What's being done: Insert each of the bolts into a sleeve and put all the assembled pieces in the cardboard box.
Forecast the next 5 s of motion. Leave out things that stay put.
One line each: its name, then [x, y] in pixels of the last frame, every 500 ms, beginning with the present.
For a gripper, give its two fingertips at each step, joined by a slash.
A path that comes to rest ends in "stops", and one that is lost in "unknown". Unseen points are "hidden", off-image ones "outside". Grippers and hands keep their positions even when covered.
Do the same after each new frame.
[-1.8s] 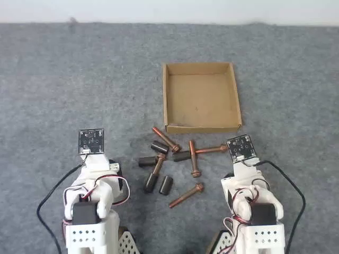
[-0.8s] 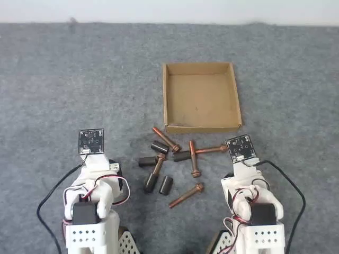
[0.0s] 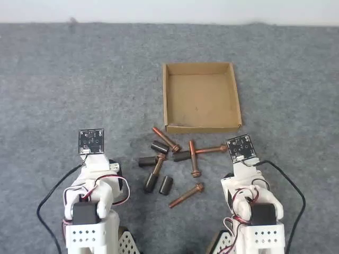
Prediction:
left gripper: [105, 164]/[110, 162] [96, 162]/[101, 160] [89, 157]/[94, 156] [86, 143]/[92, 142] [86, 134]/[92, 133] [94, 144]/[99, 142] [88, 143]/[93, 141] [89, 145]/[94, 143] stops
right gripper: [229, 174]/[234, 173] [230, 174]/[234, 173] [231, 173]/[236, 172] [237, 173]/[241, 172] [241, 170]/[246, 169] [238, 154]/[243, 153] [216, 136]/[221, 135] [197, 141]/[202, 138] [181, 155]/[187, 148] [183, 164]/[185, 148] [184, 163]/[183, 148]

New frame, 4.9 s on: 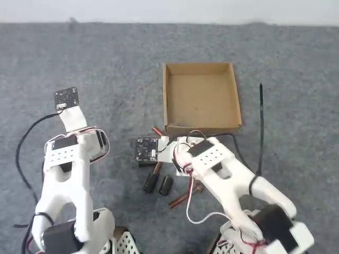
left gripper: [91, 145]/[96, 143] [91, 145]/[96, 143] [91, 146]/[97, 144] [92, 146]/[98, 145] [93, 147]/[99, 145] [128, 138]/[137, 141] [171, 126]/[184, 134] [199, 137]/[209, 153] [204, 139]/[211, 151] [208, 142]/[213, 149] [206, 140]/[209, 145]
right gripper: [184, 164]/[184, 148] [183, 161]/[182, 150] [203, 158]/[204, 152] [228, 156]/[234, 152] [253, 153]/[263, 153] [263, 152]/[273, 154] [269, 152]/[279, 154] [278, 147]/[288, 150] stops

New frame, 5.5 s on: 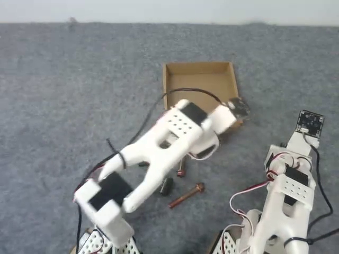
copper bolt: hidden [139, 135] [119, 141] [119, 142] [119, 142] [119, 142] [119, 142] [118, 142] [116, 144] [115, 146] [115, 148]
left gripper: [198, 134]/[202, 139] [137, 131]/[143, 132] [115, 138]/[122, 137] [115, 138]/[121, 138] [115, 138]/[121, 138] [115, 138]/[121, 138] [115, 138]/[122, 137] [114, 134]/[121, 134] [112, 135]/[119, 135] [112, 137]/[118, 137] [112, 139]/[118, 139]
right gripper: [276, 147]/[287, 149] [275, 147]/[285, 150] [271, 148]/[281, 150] [270, 148]/[280, 150] [270, 148]/[280, 150] [270, 148]/[280, 150] [270, 148]/[280, 150] [270, 148]/[280, 150] [263, 146]/[273, 147] [247, 130]/[258, 131] [231, 112]/[242, 111]

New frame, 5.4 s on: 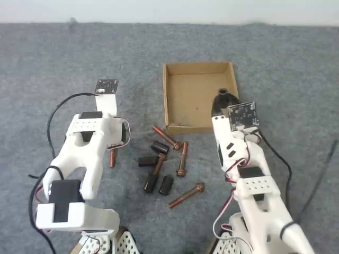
black cylindrical sleeve: [223, 97] [212, 94] [202, 97] [195, 120] [187, 128] [186, 129] [184, 130] [184, 132] [184, 134] [181, 136] [180, 137]
copper bolt: [114, 150] [114, 149] [113, 148] [113, 148] [117, 143] [132, 120] [148, 98] [158, 90] [164, 91] [166, 99] [168, 106]
left gripper: [111, 140]/[118, 141] [111, 139]/[117, 140] [111, 139]/[117, 139] [111, 138]/[117, 139] [114, 133]/[120, 134] [129, 112]/[136, 114] [145, 91]/[151, 93] [154, 84]/[161, 86] [160, 85]/[167, 88] [162, 93]/[169, 96] [164, 100]/[171, 102]
right gripper: [217, 97]/[229, 95] [206, 94]/[218, 91] [196, 97]/[208, 94] [189, 121]/[201, 117] [182, 130]/[193, 125] [181, 131]/[192, 126] [179, 132]/[190, 127] [179, 134]/[190, 129] [179, 136]/[190, 131] [176, 138]/[186, 133] [175, 139]/[186, 133]

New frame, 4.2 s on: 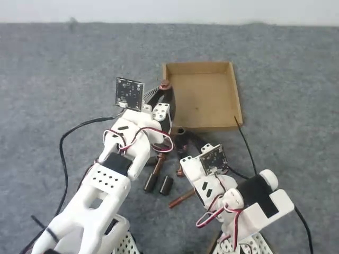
copper bolt: [165, 95] [166, 103] [170, 107] [171, 110] [172, 114] [173, 118] [176, 128] [178, 131] [182, 133] [186, 134] [186, 134]
left gripper: [162, 88]/[169, 91] [162, 97]/[169, 99] [166, 101]/[173, 103] [167, 104]/[175, 106] [168, 108]/[176, 111] [169, 113]/[177, 116] [173, 123]/[180, 126] [174, 127]/[181, 130] [175, 126]/[189, 131] [171, 120]/[191, 125] [146, 114]/[167, 114]

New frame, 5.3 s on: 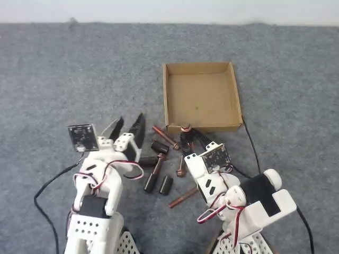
black cylindrical sleeve: [186, 134] [189, 133] [198, 126] [217, 107] [224, 90] [229, 76] hidden hidden hidden hidden hidden
copper bolt: [186, 134] [189, 133] [198, 126] [217, 107] [223, 89] [229, 75] hidden hidden hidden hidden hidden
left gripper: [122, 117]/[142, 113] [108, 135]/[127, 128] [108, 137]/[112, 137] stops
right gripper: [182, 135]/[193, 131] [184, 134]/[195, 130] [193, 126]/[204, 123] [211, 107]/[224, 104] [218, 91]/[230, 88] [223, 77]/[235, 74] [223, 75]/[235, 72] [222, 77]/[235, 73] [222, 80]/[241, 75] [220, 93]/[238, 87] [216, 117]/[232, 110]

